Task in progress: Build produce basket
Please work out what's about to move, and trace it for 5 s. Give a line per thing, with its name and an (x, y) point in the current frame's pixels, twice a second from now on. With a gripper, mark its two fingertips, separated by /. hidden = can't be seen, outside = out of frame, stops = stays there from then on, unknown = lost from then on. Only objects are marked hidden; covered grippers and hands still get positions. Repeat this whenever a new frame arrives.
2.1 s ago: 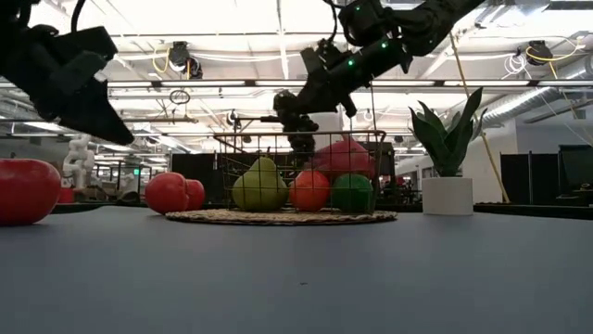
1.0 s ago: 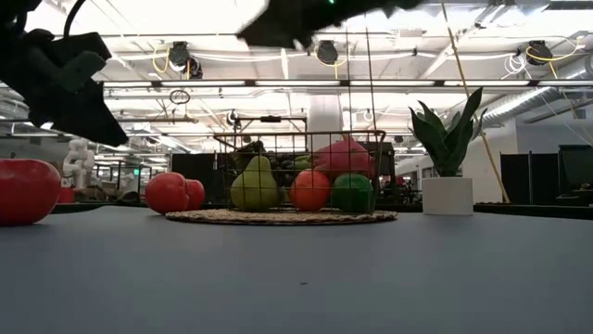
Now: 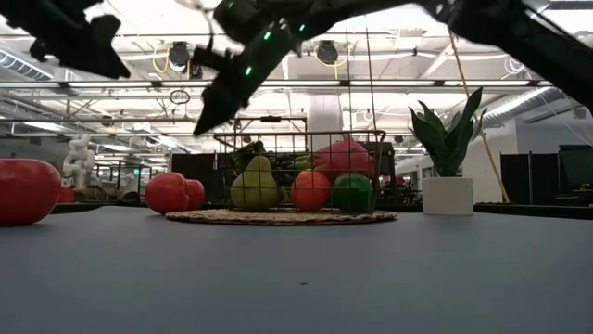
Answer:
red peach: (188, 195) (188, 195) (188, 195) (188, 195) (193, 193) (183, 175) (206, 163) (249, 154) (284, 147) stops
robot's left gripper: (121, 78)/(132, 77) (147, 101)/(170, 100) (184, 170)/(204, 165) (177, 181)/(203, 179) (182, 198)/(206, 198) (175, 189)/(195, 189) (216, 109)/(230, 100) (263, 107)/(277, 96) (270, 120)/(286, 110) (237, 91)/(248, 78) (198, 85)/(202, 74)
robot's right gripper: (196, 137)/(208, 128) (248, 39)/(257, 53) (289, 5)/(295, 25) (290, 28)/(300, 43) (290, 25)/(300, 42) (290, 28)/(300, 44) (290, 23)/(300, 40) (290, 8)/(299, 27) (289, 1)/(298, 22) outside/(294, 15) outside

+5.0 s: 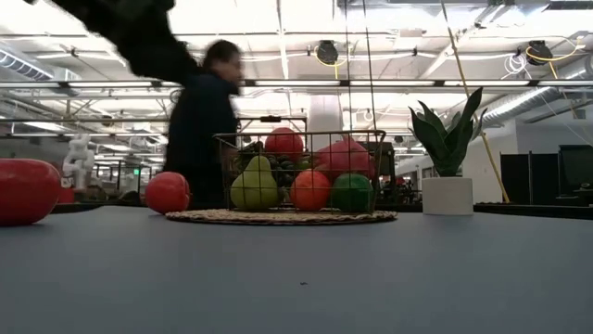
round red fruit: hidden hidden hidden hidden hidden hidden (302, 122) (307, 153) (321, 166) stops
robot's left gripper: (198, 85)/(202, 74) (110, 121)/(114, 114) (115, 105)/(121, 105) (126, 94)/(131, 94) (126, 95)/(132, 95) (108, 125)/(113, 126) (110, 130)/(118, 131) (141, 113)/(159, 114) (162, 143)/(184, 146) (170, 176)/(190, 178) (171, 199)/(188, 202)
robot's right gripper: outside outside/(230, 18) outside/(31, 100) outside outside (119, 108)/(133, 108) (278, 94)/(290, 93) (296, 121)/(314, 125) (297, 55)/(317, 74) (293, 55)/(313, 78) (293, 57)/(313, 80)

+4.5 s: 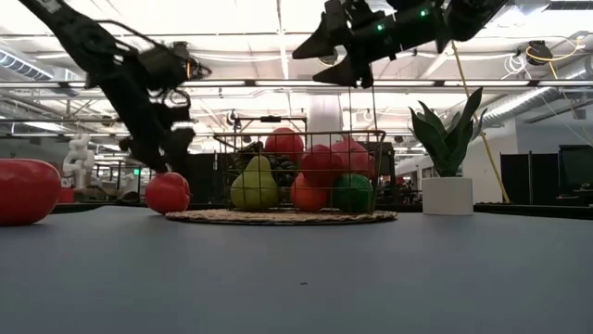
red apple: (168, 193) (169, 193) (163, 176) (184, 76) (211, 4) (234, 1) (244, 0) (246, 13) (250, 22) (256, 30) (290, 89)
robot's left gripper: (170, 176)/(190, 178) (171, 199)/(188, 202) (163, 183)/(179, 185) (200, 68)/(202, 44) outside outside outside (256, 11)/outside (267, 10)/outside (260, 8)/outside (217, 53)/(224, 27)
robot's right gripper: (293, 55)/(313, 78) (293, 57)/(313, 80) (293, 59)/(313, 82) (274, 20)/(286, 56) outside/(261, 11) outside outside (242, 12)/(266, 16) (242, 4)/(263, 9) (243, 14)/(264, 23) (281, 81)/(308, 79)

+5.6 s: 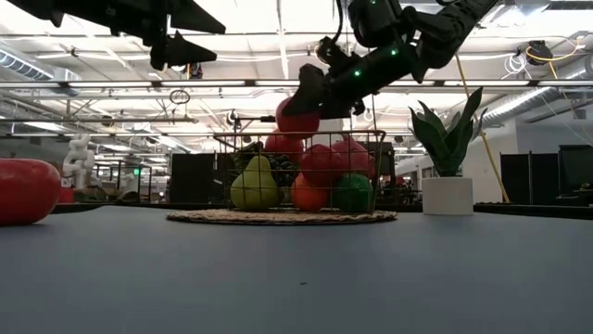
red apple: (297, 118) (305, 114) (297, 106) (301, 97) (290, 89) (287, 77) (287, 77) (287, 111) (284, 146) stops
robot's left gripper: (218, 57)/(226, 31) (217, 59)/(224, 32) (217, 59)/(224, 31) (217, 59)/(224, 31) (230, 60)/(238, 31) (259, 44)/(261, 29) (286, 48)/(290, 48) (282, 81)/(287, 84) (265, 83)/(271, 86) (214, 15)/(220, 14) (195, 20)/(200, 17)
robot's right gripper: (283, 111)/(308, 118) (290, 98)/(316, 109) (284, 94)/(306, 107) (289, 92)/(314, 103) (281, 83)/(296, 87) (280, 76)/(294, 68) (278, 74)/(292, 71) (280, 77)/(298, 76) (282, 80)/(301, 77) (270, 42)/(286, 51) (263, 16)/(282, 44)

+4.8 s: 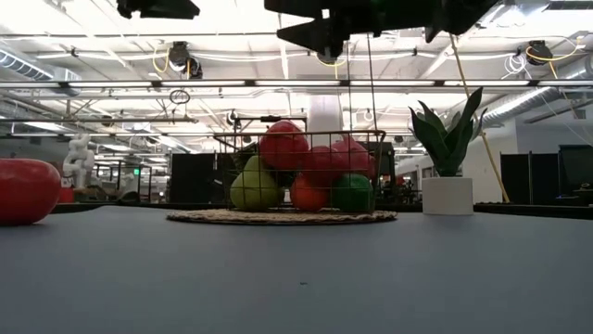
glossy red apple: (18, 192) (18, 192) (18, 192) (18, 192) (16, 191) (14, 187) (40, 188) (37, 188) (43, 188) (0, 186) hidden
robot's left gripper: (196, 17)/(201, 13) (195, 22)/(200, 18) (190, 40)/(195, 37) (169, 51)/(174, 47) (158, 62)/(164, 57) (165, 50)/(170, 44) (160, 58)/(165, 52) (107, 132)/(114, 130) (135, 163)/(137, 156) (76, 216)/(78, 216) (133, 135)/(127, 119)
robot's right gripper: (265, 1)/(277, 32) (236, 27)/(258, 53) (144, 46)/(180, 61) outside/(52, 103) (20, 149)/(72, 157) (24, 190)/(68, 190) (61, 210)/(71, 209) (138, 206)/(138, 205) (252, 108)/(252, 108) (289, 92)/(289, 92) (286, 88)/(286, 88)

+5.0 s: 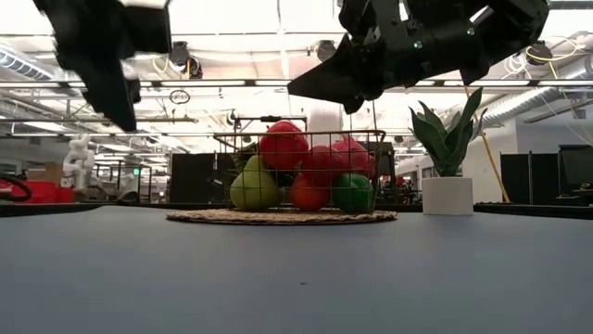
robot's left gripper: (133, 135)/(127, 119) outside outside outside outside outside outside outside outside outside outside
robot's right gripper: (286, 88)/(286, 88) (289, 83)/(289, 84) (287, 79)/(287, 79) (286, 75)/(286, 76) (285, 73)/(285, 73) (284, 66)/(284, 66) stops

